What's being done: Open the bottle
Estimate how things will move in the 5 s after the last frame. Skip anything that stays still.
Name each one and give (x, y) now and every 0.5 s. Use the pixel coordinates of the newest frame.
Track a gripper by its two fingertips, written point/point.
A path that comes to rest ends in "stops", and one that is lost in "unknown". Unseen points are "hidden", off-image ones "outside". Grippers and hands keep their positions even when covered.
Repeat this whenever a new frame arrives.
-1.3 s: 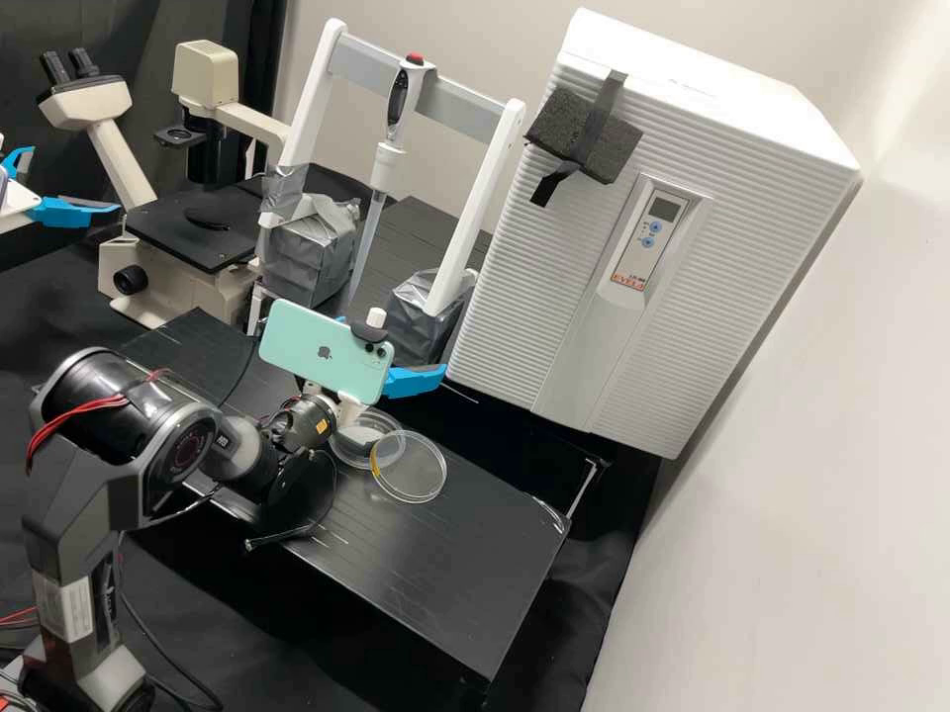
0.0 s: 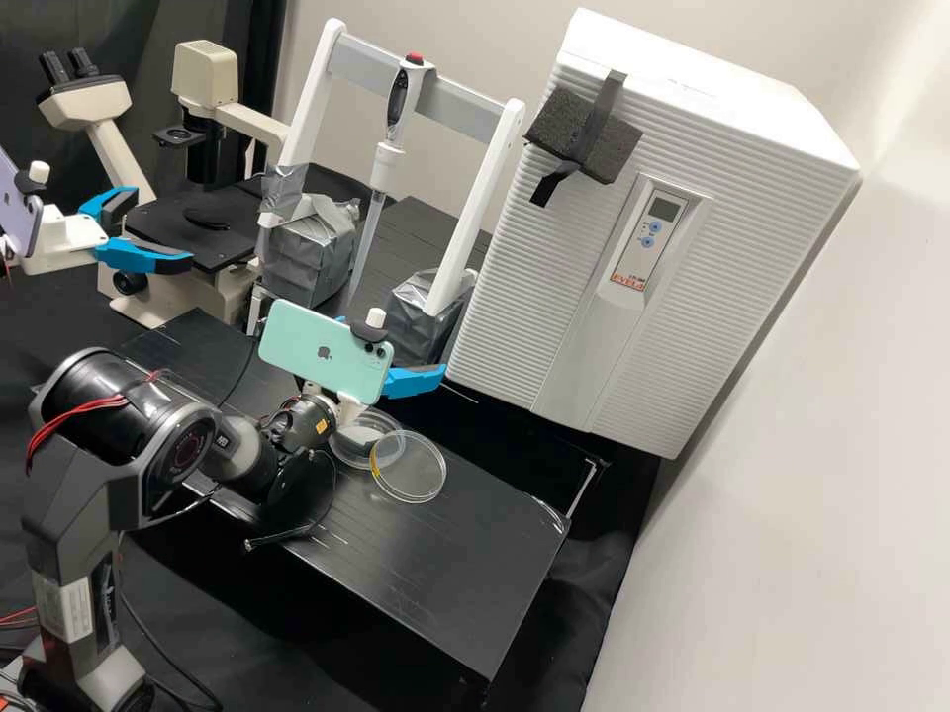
robot's left gripper: (181, 265)/(125, 200) (209, 284)/(166, 220) (204, 297)/(160, 234) stops
robot's right gripper: (446, 374)/(330, 316) (446, 374)/(330, 316) (446, 374)/(330, 316) (446, 374)/(330, 316) (441, 371)/(322, 311) (401, 366)/(274, 311) (368, 360)/(238, 314) (377, 348)/(250, 304) (385, 347)/(260, 303) (382, 356)/(260, 313) (342, 334)/(310, 323)

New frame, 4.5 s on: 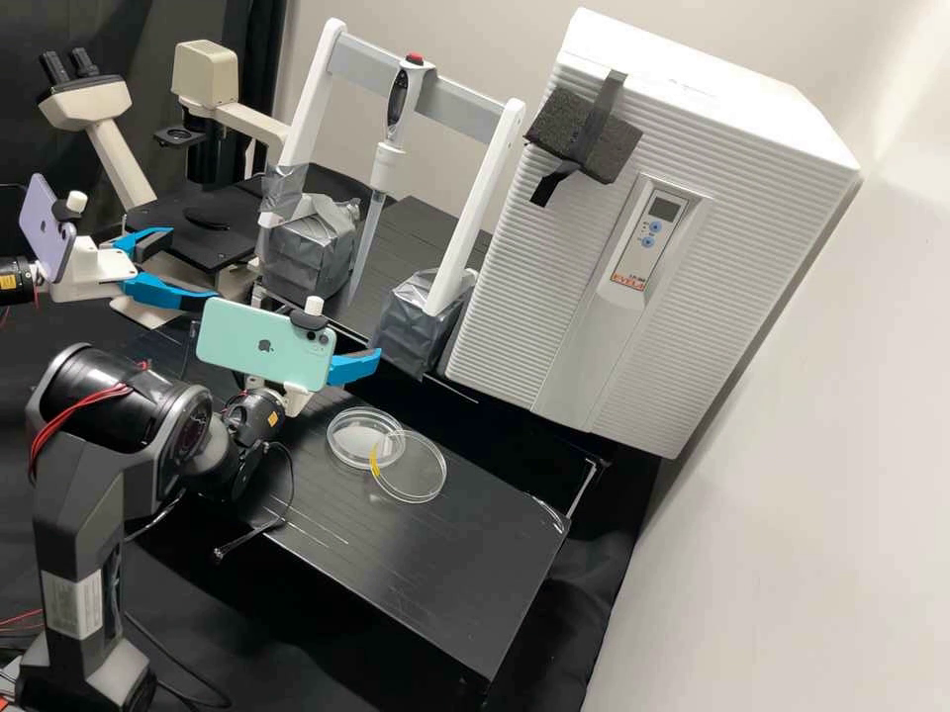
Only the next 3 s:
robot's right gripper: (382, 356)/(260, 313) (342, 334)/(310, 322) (348, 344)/(316, 331) (347, 343)/(315, 331) (339, 333)/(306, 321) stops

